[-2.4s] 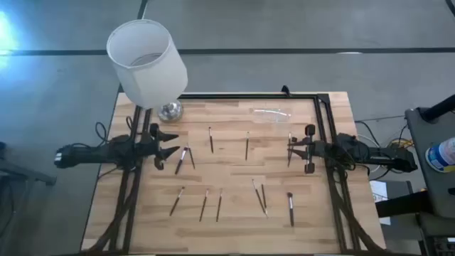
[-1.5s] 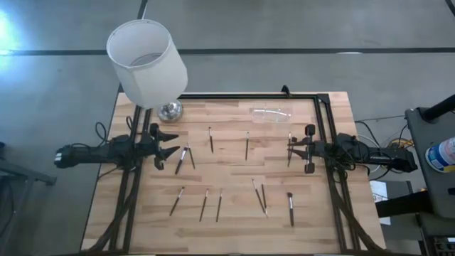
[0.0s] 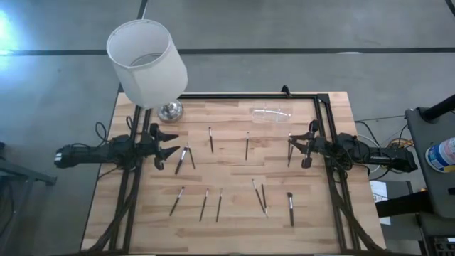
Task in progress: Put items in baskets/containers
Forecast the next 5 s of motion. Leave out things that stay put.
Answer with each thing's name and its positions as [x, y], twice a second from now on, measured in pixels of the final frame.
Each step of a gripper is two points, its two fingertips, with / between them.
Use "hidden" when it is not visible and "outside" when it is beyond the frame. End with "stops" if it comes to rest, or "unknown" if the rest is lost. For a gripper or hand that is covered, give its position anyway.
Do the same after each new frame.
black brow comb brush: [291, 152] [291, 152] [291, 152] [291, 152] [291, 152] [291, 152] [292, 152] [297, 152] [301, 151] stops
robot's left gripper: [179, 138]/[181, 148] [179, 138]/[181, 147] [178, 135]/[181, 145] [178, 135]/[180, 145] [178, 133]/[179, 136] [181, 140]/[181, 141] stops
robot's right gripper: [288, 141]/[289, 138] [291, 137]/[292, 134] [288, 129]/[288, 129] [280, 129]/[280, 129] [285, 138]/[285, 138] [289, 136]/[293, 135] [288, 138]/[290, 137] [288, 135]/[288, 135] [282, 125]/[282, 125] [278, 137]/[280, 136] [277, 136]/[280, 134]

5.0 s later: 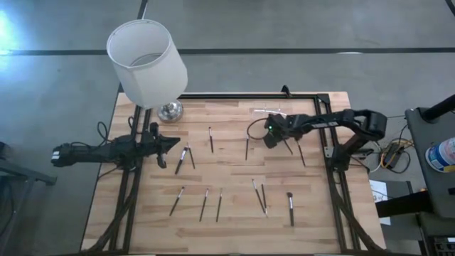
thin black makeup brush: [284, 142] [284, 139] [283, 137] [287, 121] [289, 108] [289, 104] [288, 104] [286, 105] [284, 107] stops
robot's right gripper: [277, 136]/[280, 134] [280, 136]/[280, 135] [278, 132]/[279, 132] [278, 119]/[278, 118] [290, 100]/[291, 100] [283, 93]/[283, 93] [286, 99]/[287, 99] [285, 101]/[287, 101] [283, 102]/[289, 102] [286, 109]/[287, 108] [284, 120]/[284, 120]

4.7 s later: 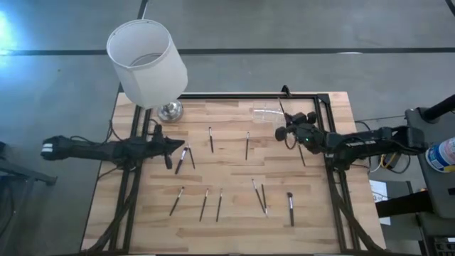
thick black and silver makeup brush: [181, 161] [181, 161] [181, 161] hidden hidden hidden [186, 155] [195, 156] [204, 155] [218, 155] [225, 156]
thin black makeup brush: [191, 156] [191, 156] [191, 156] [191, 156] [192, 156] [194, 156] [206, 156] [208, 156] stops
robot's left gripper: [185, 143]/[185, 143] [184, 148]/[184, 148] [179, 156]/[179, 156] [179, 157]/[182, 160] [179, 157]/[182, 161] [181, 160]/[182, 161] [183, 155]/[184, 156] [192, 155]/[192, 156] [204, 153]/[204, 155] [221, 154]/[221, 155] [226, 155]/[226, 157]
robot's right gripper: [283, 115]/[284, 115] [284, 120]/[284, 120] [284, 121]/[284, 120] [284, 121]/[284, 120] [284, 121]/[284, 120] [284, 121]/[284, 120] [284, 121]/[284, 121] [277, 132]/[277, 132] [253, 146]/[253, 146] [236, 155]/[236, 152] [227, 161]/[227, 152]

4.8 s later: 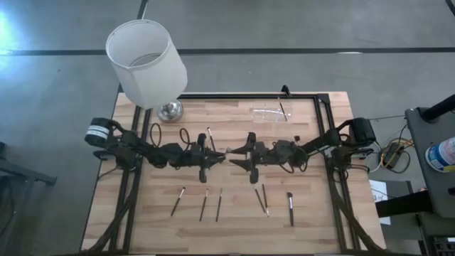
thick black and silver makeup brush: [225, 156] [226, 156] [228, 155] [239, 139] [268, 110] [281, 99] [281, 102] [279, 105] stops
robot's left gripper: [225, 155]/[225, 156] [227, 156]/[227, 157] [227, 155]/[227, 158] [222, 148]/[223, 153] [209, 151]/[209, 152] stops
robot's right gripper: [229, 160]/[229, 153] [226, 160]/[225, 153] [225, 156]/[225, 154] [237, 136]/[237, 134] [271, 100]/[272, 99] [281, 95]/[282, 94] [279, 100]/[280, 99] [277, 97]/[279, 96] [279, 96]/[282, 96] [283, 95]/[287, 94] [279, 117]/[279, 116]

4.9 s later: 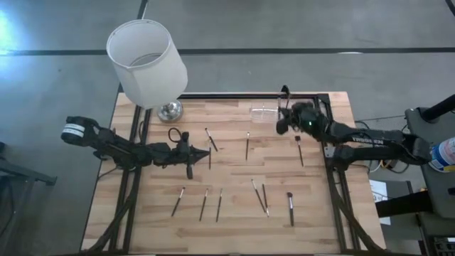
long black makeup brush: [259, 196] [259, 196] [259, 196] [259, 196] [258, 197] [258, 197] [262, 195] [262, 184] [259, 157] [270, 123] [285, 99]
thin black makeup brush: [266, 201] [266, 201] [266, 201] [266, 201] [266, 201] [266, 200] [268, 196] [279, 187] stops
robot's right gripper: [280, 110]/[280, 110] [282, 138]/[282, 138] [272, 175]/[272, 174] [258, 187]/[261, 182] [253, 182]/[256, 178] [251, 186]/[254, 182] [253, 184]/[254, 183] [247, 179]/[247, 179] [247, 153]/[247, 152] [276, 102]/[276, 102] [289, 86]/[290, 86]

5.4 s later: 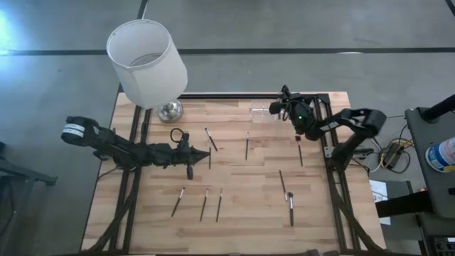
black and silver makeup brush: [178, 202] [178, 202] [178, 202] [178, 202] [178, 202] hidden hidden hidden hidden hidden [182, 215]
robot's left gripper: [209, 154]/[209, 154] [210, 154]/[210, 154] [209, 168]/[209, 168] [180, 183]/[180, 183] [180, 191]/[182, 194] [180, 193]/[181, 196] [191, 203]/[192, 208] [193, 204]/[194, 210] [192, 208]/[193, 211] [192, 206]/[192, 207] [194, 192]/[194, 192]
robot's right gripper: [282, 91]/[283, 90] [282, 92]/[286, 92] [284, 105]/[285, 104] [280, 123]/[280, 123] [278, 125]/[279, 125] [276, 128]/[276, 127] [275, 128]/[276, 128] [275, 128]/[275, 128] [275, 128]/[275, 128] [275, 128]/[275, 128] [273, 131]/[273, 131]

